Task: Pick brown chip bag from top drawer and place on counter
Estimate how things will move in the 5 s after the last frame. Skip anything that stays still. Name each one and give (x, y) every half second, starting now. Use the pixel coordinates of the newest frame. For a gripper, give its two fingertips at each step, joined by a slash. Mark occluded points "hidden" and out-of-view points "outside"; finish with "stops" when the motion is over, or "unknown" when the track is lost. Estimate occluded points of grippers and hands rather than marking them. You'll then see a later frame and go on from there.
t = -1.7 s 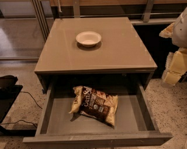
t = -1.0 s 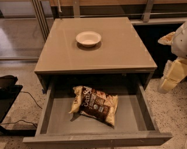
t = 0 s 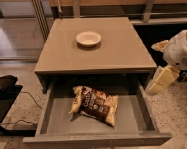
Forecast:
brown chip bag: (95, 105) (95, 105) (95, 105) (95, 105) (95, 105) (94, 105) (94, 105) (94, 104) (93, 106) stops
robot gripper: (152, 47)/(148, 94) (140, 59)/(135, 101) (130, 69)/(124, 110) (123, 77)/(116, 117) (118, 81)/(110, 120) (110, 85)/(101, 122) (102, 88)/(93, 125) (96, 91)/(87, 126) (94, 94)/(87, 121) (93, 98)/(87, 115) (93, 98)/(89, 111)

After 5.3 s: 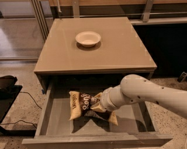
brown chip bag: (93, 107) (98, 103) (105, 94) (115, 74) (121, 64) (125, 50) (129, 37) (129, 30) (126, 30) (125, 35) (125, 40)
robot gripper: (93, 98)/(90, 108) (101, 92)/(97, 104) (109, 81)/(104, 94) (119, 60)/(113, 75) (125, 48)/(119, 64) (130, 35)/(123, 50) (134, 22)/(127, 37) (136, 17)/(128, 30) (133, 20)/(124, 30) (132, 25)/(124, 36) (131, 30)/(124, 42)

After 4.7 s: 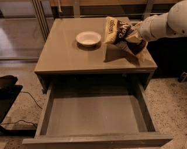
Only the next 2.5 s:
brown chip bag: (126, 38) (125, 42) (124, 43) (124, 43) (125, 42) (126, 42)
robot gripper: (133, 27)/(125, 39) (131, 32)/(123, 43) (130, 33)/(123, 45) (130, 33)/(123, 44) (132, 29)/(122, 49) (134, 25)/(120, 54)

